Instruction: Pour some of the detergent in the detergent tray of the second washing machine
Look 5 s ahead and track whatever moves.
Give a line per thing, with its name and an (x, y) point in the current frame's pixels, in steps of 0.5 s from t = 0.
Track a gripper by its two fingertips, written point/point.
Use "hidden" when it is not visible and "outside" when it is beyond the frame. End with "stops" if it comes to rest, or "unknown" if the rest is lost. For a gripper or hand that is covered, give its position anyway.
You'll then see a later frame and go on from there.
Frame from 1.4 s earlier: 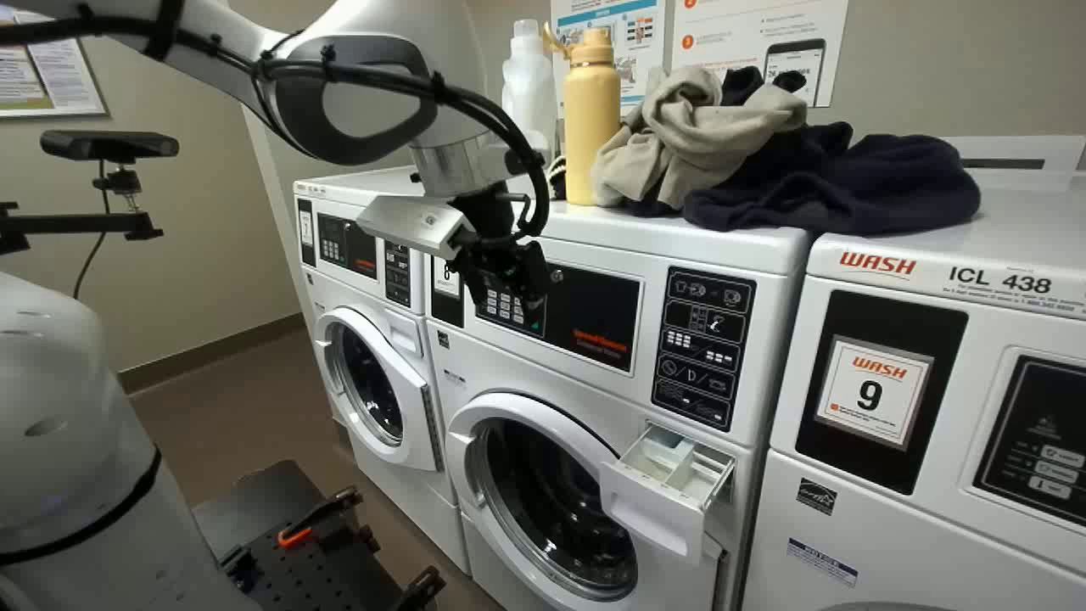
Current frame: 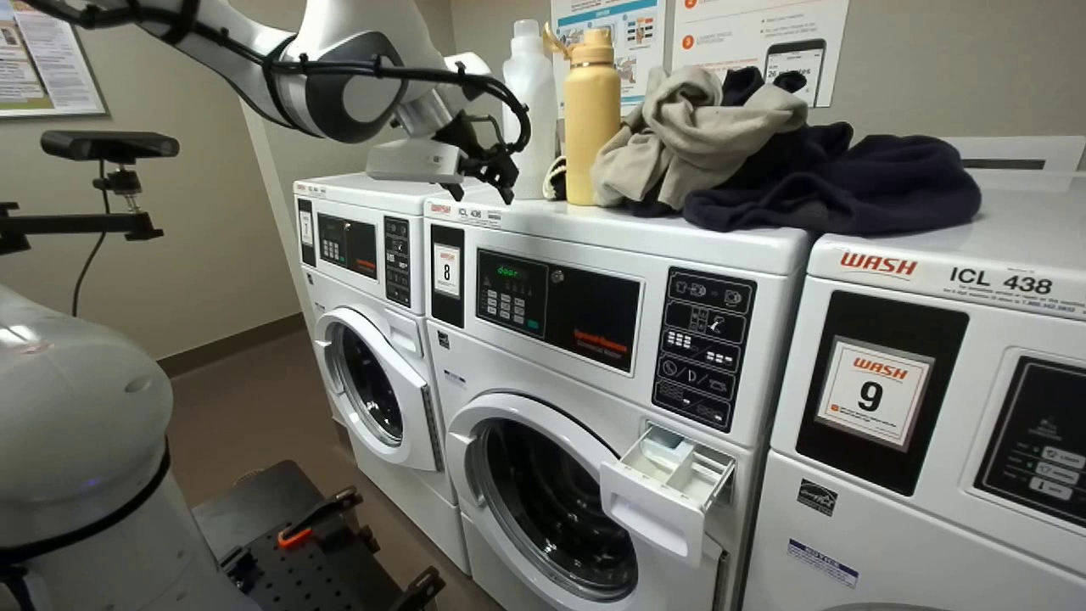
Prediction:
white detergent bottle: (531, 114) (531, 114) (531, 114) (531, 114) (531, 114) (528, 114) (522, 115) (505, 117) (497, 117) stops
gripper: (508, 201)/(462, 199) (525, 161)/(482, 162) (536, 143)/(496, 144) (555, 97)/(515, 98) (549, 98)/(509, 99) (546, 118)/(508, 118) (538, 118)/(517, 119) (524, 120)/(516, 120) stops

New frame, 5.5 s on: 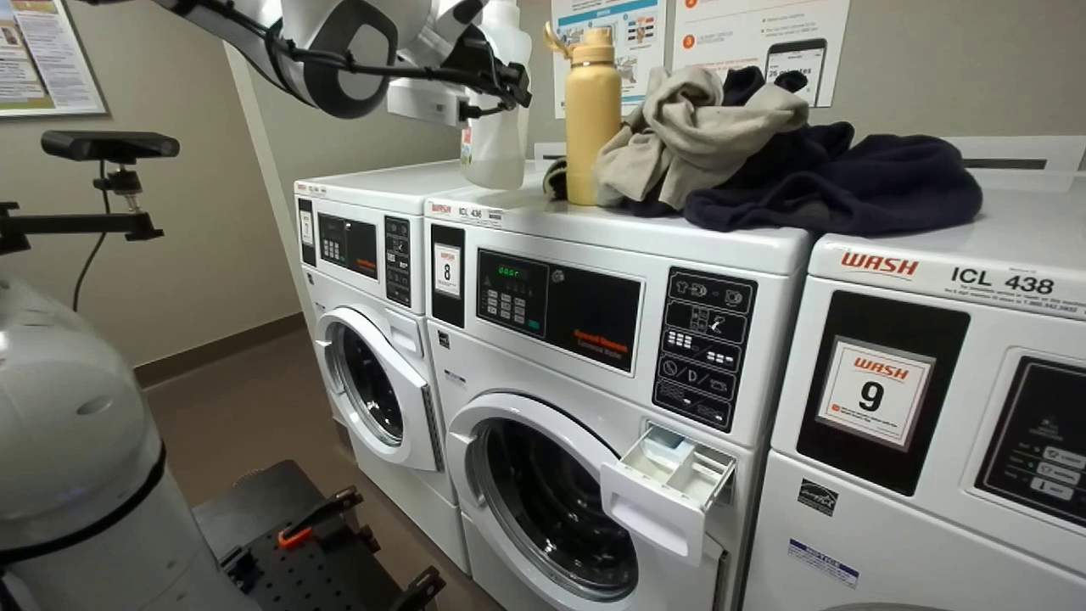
white detergent bottle: (495, 98) (509, 102) (523, 105) (570, 113) (616, 121) (646, 141) (631, 188) (609, 261) (593, 335) (586, 391) (571, 435)
gripper: (527, 102)/(518, 101) (536, 116)/(526, 115) (559, 102)/(548, 102) (602, 95)/(590, 95) (660, 98)/(647, 100) (693, 98)/(679, 104) (677, 137)/(664, 144) (657, 205)/(644, 212) (645, 287)/(631, 292) (653, 338)/(636, 341) (644, 371)/(628, 374)

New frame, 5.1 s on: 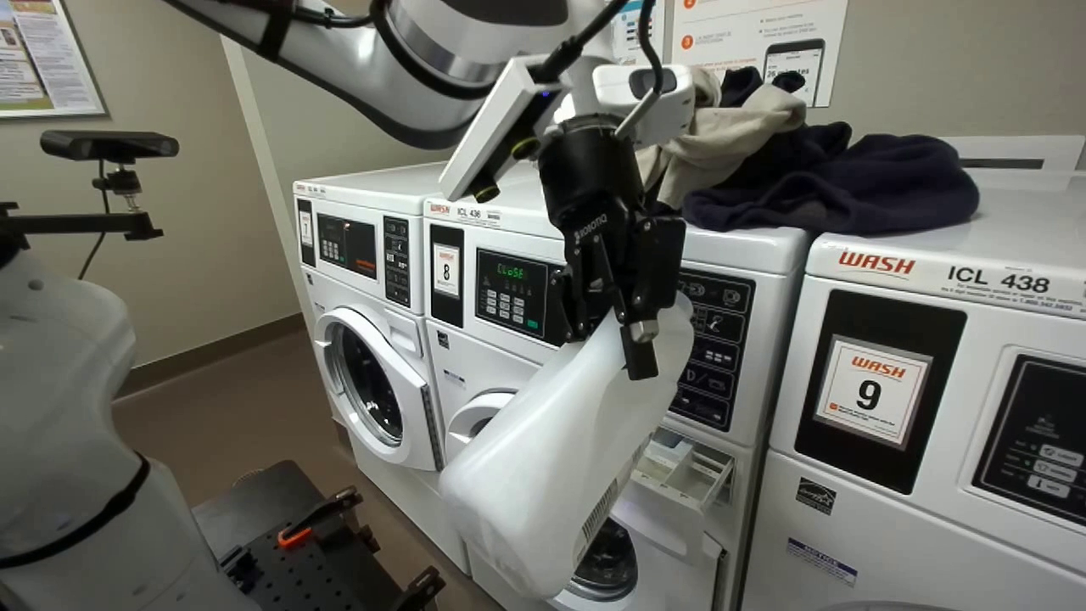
white detergent bottle: (567, 446) (567, 456) (565, 461) (560, 460) (568, 453) (602, 432) (620, 415) (609, 408) (611, 394) (622, 376) (637, 362)
gripper: (644, 377)/(626, 380) (653, 380)/(634, 385) (673, 360)/(652, 368) (680, 350)/(657, 359) (687, 347)/(664, 356) (724, 319)/(700, 330) (729, 314)/(706, 325) (723, 316)/(699, 327) (718, 314)/(695, 323) (722, 302)/(700, 312) (733, 298)/(710, 308)

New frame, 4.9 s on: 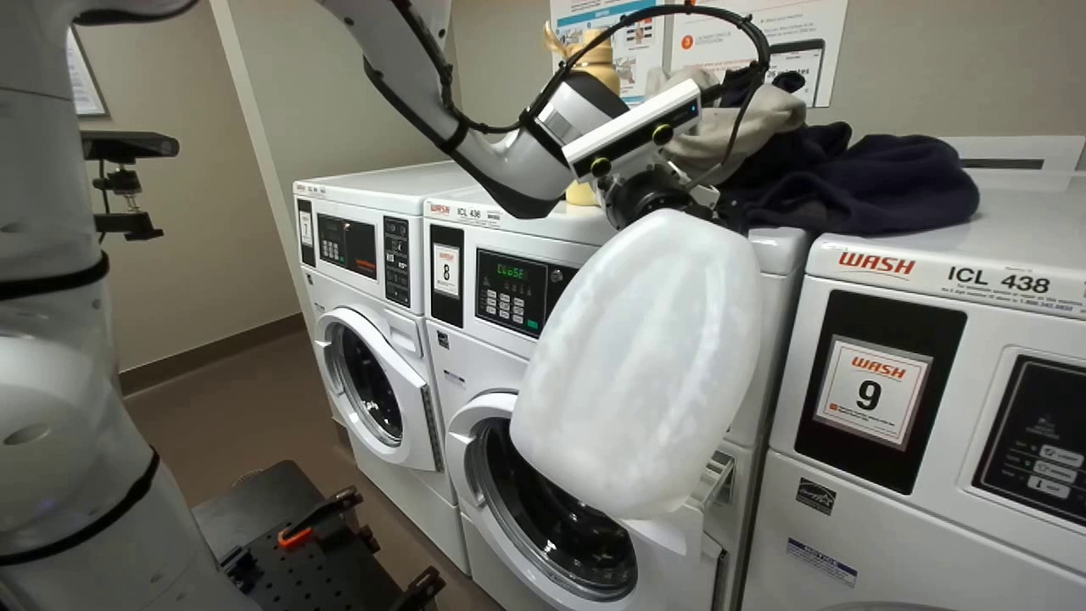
white detergent bottle: (636, 363) (641, 360) (638, 357) (624, 355) (610, 354) (578, 323) (541, 283) (503, 242) (466, 202) (437, 147) (446, 109)
gripper: (732, 298)/(710, 307) (733, 298)/(711, 307) (736, 294)/(714, 304) (730, 285)/(709, 297) (719, 256)/(698, 269) (660, 237)/(641, 249) (600, 214)/(585, 223) (550, 193)/(538, 199) (508, 160)/(497, 165) (475, 107)/(464, 112) (483, 83)/(474, 85)

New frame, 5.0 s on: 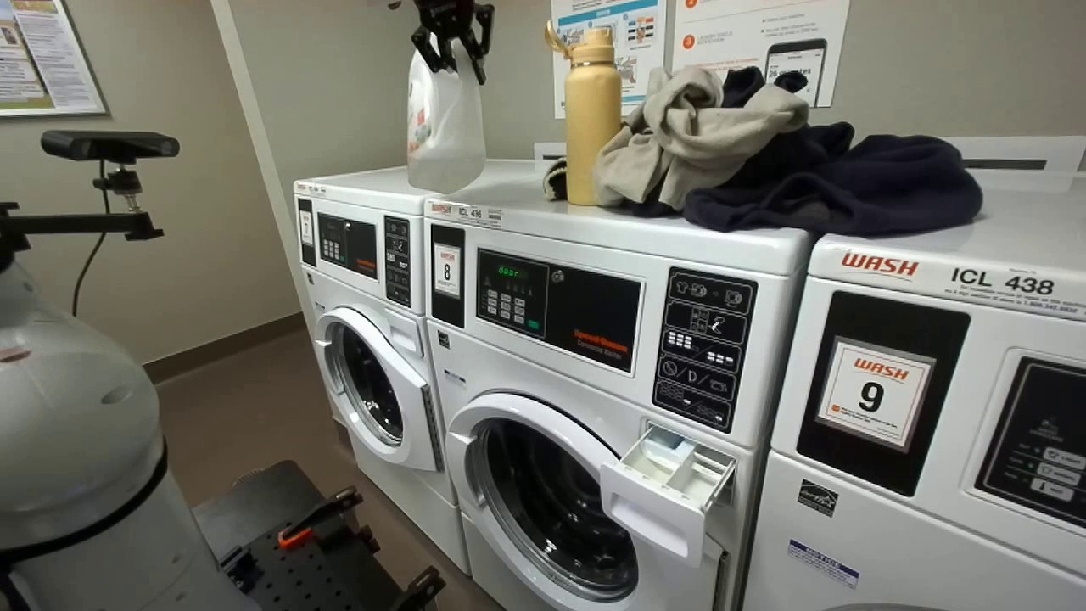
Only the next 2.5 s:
white detergent bottle: (446, 109) (485, 107) (506, 112) (505, 117) stops
gripper: (483, 83)/(474, 85) (521, 107)/(513, 108) (540, 108)/(529, 107) (530, 76)/(495, 75) (523, 52)/(479, 56) (509, 53)/(465, 67)

